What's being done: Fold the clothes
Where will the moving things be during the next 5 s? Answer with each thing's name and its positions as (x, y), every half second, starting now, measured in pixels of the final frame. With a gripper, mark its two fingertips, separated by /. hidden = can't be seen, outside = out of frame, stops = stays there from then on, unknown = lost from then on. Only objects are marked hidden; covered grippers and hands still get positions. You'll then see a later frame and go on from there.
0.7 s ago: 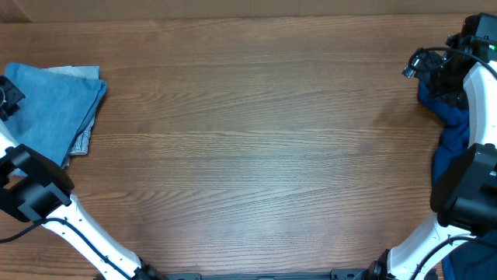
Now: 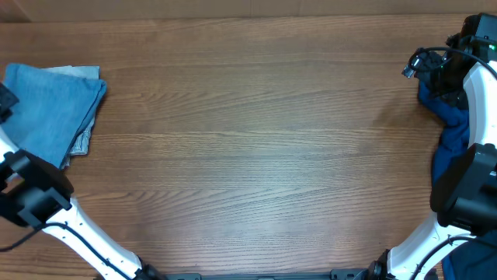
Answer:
robot's left gripper: (6, 122)/(6, 122) (5, 110)/(5, 110) (34, 147)/(34, 147) (18, 155)/(18, 154) (7, 197)/(7, 197) (8, 133)/(8, 133) (13, 166)/(13, 166) (11, 136)/(14, 132) (56, 80)/(87, 56) stops

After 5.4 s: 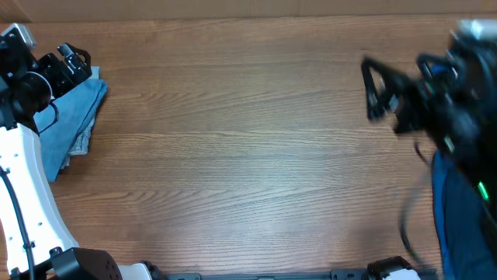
robot's left gripper: (56, 81)/(87, 56) (56, 80)/(87, 56) (56, 81)/(87, 57) (56, 81)/(87, 57) (56, 81)/(87, 57) (56, 81)/(87, 57) (82, 73)/(120, 57) (144, 167)/(177, 158) (133, 163)/(169, 157) (133, 170)/(171, 165) (127, 164)/(170, 164)
robot's right gripper: (366, 68)/(419, 64) (375, 193)/(419, 177) (353, 157)/(391, 146) (360, 153)/(400, 145) (356, 156)/(393, 156) stops

